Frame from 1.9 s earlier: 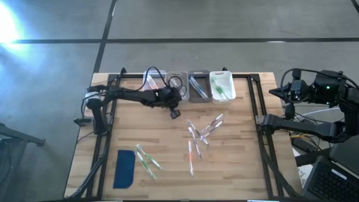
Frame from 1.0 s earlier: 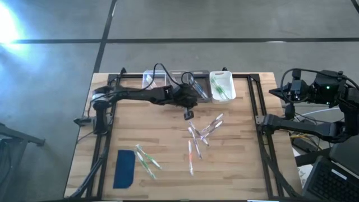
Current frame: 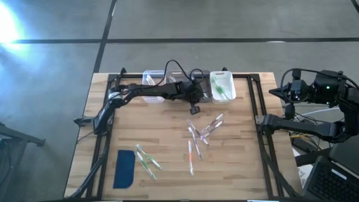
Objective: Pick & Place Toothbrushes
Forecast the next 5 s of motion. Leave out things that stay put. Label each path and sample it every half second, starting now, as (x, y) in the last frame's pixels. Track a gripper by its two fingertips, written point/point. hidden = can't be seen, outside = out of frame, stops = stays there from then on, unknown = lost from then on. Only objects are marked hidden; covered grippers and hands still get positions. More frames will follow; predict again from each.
robot's left gripper: (200, 100)/(200, 100) (198, 99)/(198, 99) (167, 78)/(167, 78) (163, 104)/(163, 104) (192, 131)/(192, 131) (195, 128)/(192, 133) (191, 135)/(185, 138) (191, 144)/(186, 147) (193, 152)/(188, 154) (193, 155)/(189, 156) (187, 157)/(185, 157)

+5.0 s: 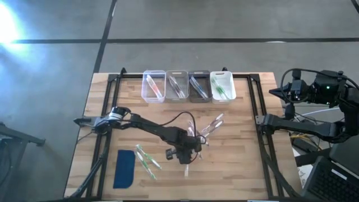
orange toothbrush: (187, 159) (186, 160) (195, 158) (208, 151) (221, 125) (215, 70) (189, 8) (179, 6) (171, 24) (162, 47) (159, 62)
robot's left gripper: (187, 157)/(185, 157) (184, 157)/(184, 157) (191, 155)/(190, 155) (208, 147)/(208, 148) (222, 121)/(222, 122) (217, 63)/(218, 64) (185, 8)/(186, 8) (179, 6)/(180, 6) (169, 30)/(170, 30) (158, 53)/(159, 53) (156, 68)/(157, 68)

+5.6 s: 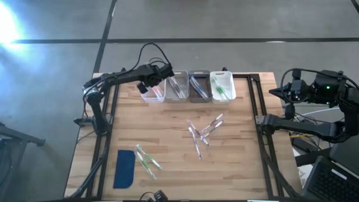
robot's left gripper: (154, 80)/(154, 79) (153, 86)/(153, 85) (154, 88)/(155, 87) (155, 87)/(156, 87) (156, 88)/(160, 85) (163, 81)/(168, 79) (175, 62)/(180, 63) (193, 71)/(194, 72) (161, 82)/(161, 83) (144, 91)/(144, 91) (136, 95)/(136, 96)

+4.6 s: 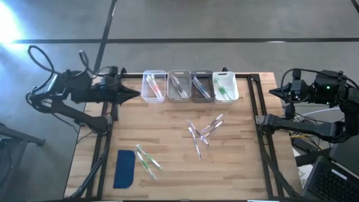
robot's left gripper: (141, 93)/(141, 93) (139, 98)/(139, 99) (158, 109)/(158, 113) (167, 128)/(165, 136) (160, 138)/(156, 146) (158, 147)/(154, 154) (154, 149)/(149, 155) (149, 149)/(144, 155) (148, 150)/(143, 156) (148, 150)/(146, 153) (149, 150)/(148, 150)

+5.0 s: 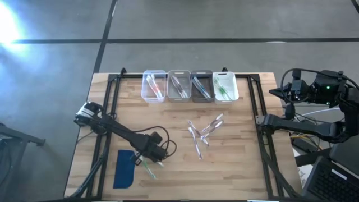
green toothbrush: (151, 155) (155, 152) (160, 146) (174, 128) (191, 108) (208, 93) (222, 86) (228, 84) (229, 84) (231, 84) (235, 82)
robot's left gripper: (149, 150)/(148, 150) (152, 147)/(152, 147) (156, 142)/(156, 142) (164, 136)/(164, 136) (183, 105)/(183, 105) (205, 86)/(205, 86) (220, 78)/(220, 78) (226, 78)/(226, 78) (226, 77)/(226, 77) (227, 79)/(226, 80) (209, 92)/(207, 98)
robot's right gripper: (268, 92)/(268, 92) (268, 92)/(268, 92) (266, 87)/(266, 87) (255, 81)/(255, 81) (239, 91)/(239, 90) (235, 93)/(235, 89) (233, 94)/(233, 90) (234, 95)/(233, 91) (230, 94)/(230, 92) (231, 93)/(231, 93) (235, 90)/(235, 90)

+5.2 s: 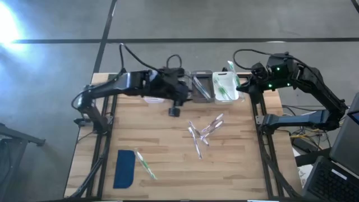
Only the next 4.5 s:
green toothbrush: (237, 81) (237, 79) (230, 77) (227, 82) (225, 86) stops
robot's left gripper: (193, 92)/(192, 99) (173, 90)/(174, 96) (162, 90)/(163, 95) stops
robot's right gripper: (237, 89)/(237, 89) (239, 86)/(239, 86) (233, 84)/(233, 84) (228, 84)/(229, 84) (226, 91)/(227, 90) (225, 95)/(226, 94) (223, 93)/(225, 92) (224, 86)/(227, 84) (234, 70)/(237, 68) (253, 70)/(253, 70)

